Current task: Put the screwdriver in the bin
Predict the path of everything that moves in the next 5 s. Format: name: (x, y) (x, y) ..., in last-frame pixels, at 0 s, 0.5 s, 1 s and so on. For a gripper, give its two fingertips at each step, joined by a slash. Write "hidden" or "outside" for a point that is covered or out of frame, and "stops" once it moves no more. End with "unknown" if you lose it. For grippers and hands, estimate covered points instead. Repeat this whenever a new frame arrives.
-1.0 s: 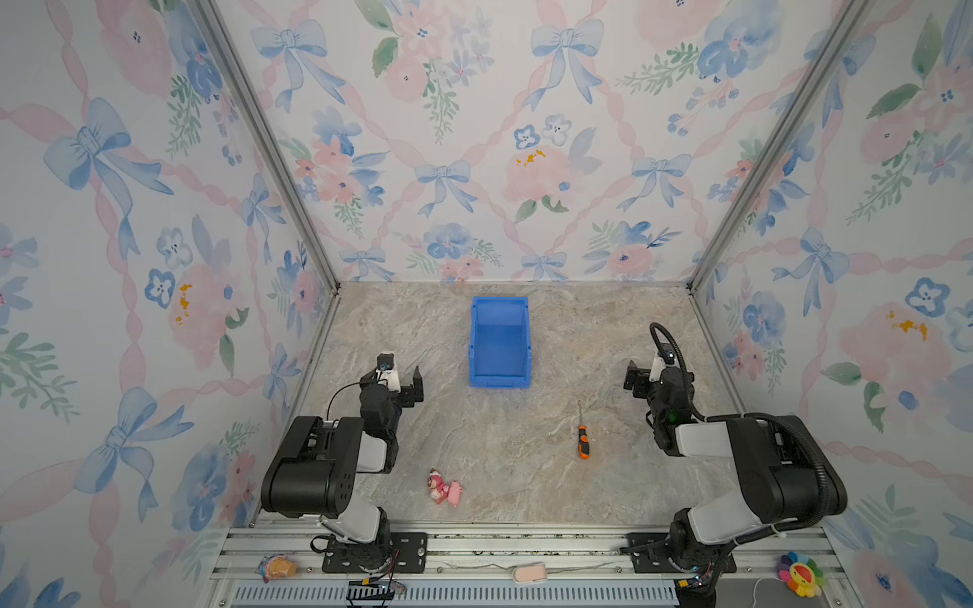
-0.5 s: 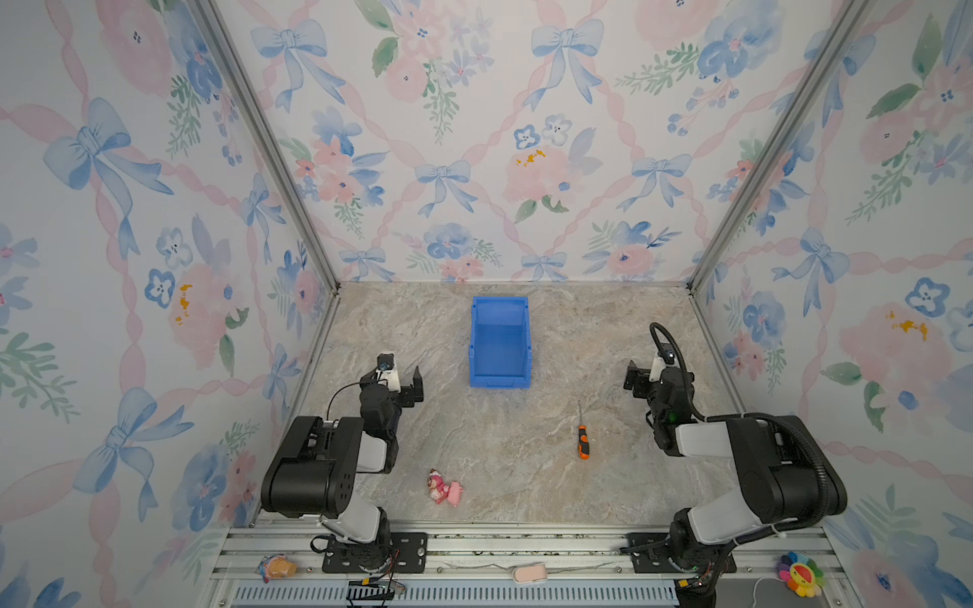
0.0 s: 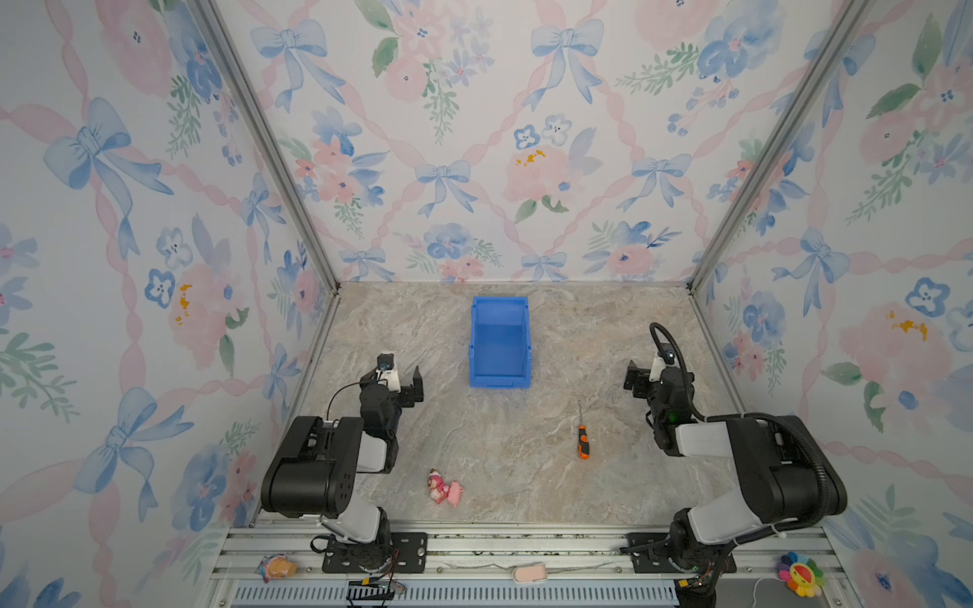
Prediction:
orange and black screwdriver: (582, 436) (582, 436) (582, 436) (582, 436) (582, 436) (582, 436) (582, 436) (582, 436) (579, 427) (559, 394) (525, 371)
left gripper: (377, 366)/(417, 366) (376, 365)/(417, 365) (379, 361)/(420, 360) (392, 356)/(429, 359) (430, 358)/(459, 371) (466, 377)/(492, 396) (471, 383)/(495, 403) (469, 382)/(493, 402) (464, 380)/(489, 399) (455, 378)/(481, 396) (451, 376)/(477, 392)
right gripper: (631, 362)/(669, 362) (631, 361)/(669, 361) (611, 349)/(647, 347) (604, 390)/(635, 381) (576, 419)/(605, 414) (568, 438)/(599, 437) (571, 447)/(596, 444) (576, 447)/(590, 445) (573, 437)/(586, 435) (553, 403)/(567, 401) (520, 379)/(532, 379)

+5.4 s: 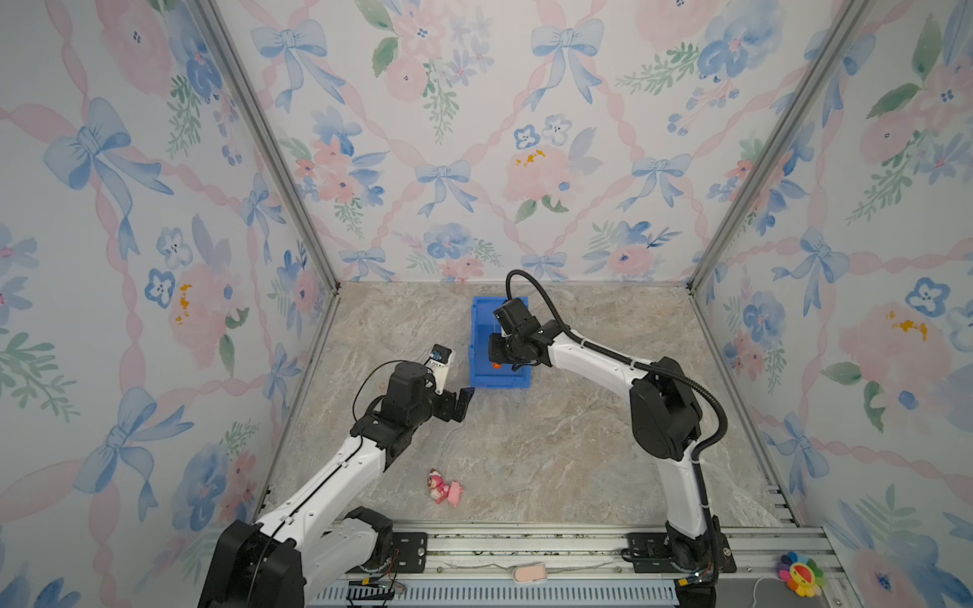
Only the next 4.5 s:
left gripper: (447, 374)/(474, 389) (447, 374)/(474, 389) (446, 373)/(473, 388) (443, 372)/(472, 388) (428, 371)/(459, 381) (387, 380)/(427, 383) (376, 384)/(419, 384) (369, 379)/(412, 379) (370, 372)/(412, 371) (373, 366)/(415, 366)
right gripper: (493, 360)/(505, 360) (488, 362)/(499, 362) (483, 365)/(493, 365) (478, 365)/(495, 365) (488, 344)/(510, 338) (620, 383)/(654, 378) (640, 405)/(679, 403) (626, 384)/(665, 383) (625, 370)/(664, 370) (627, 362)/(666, 362)

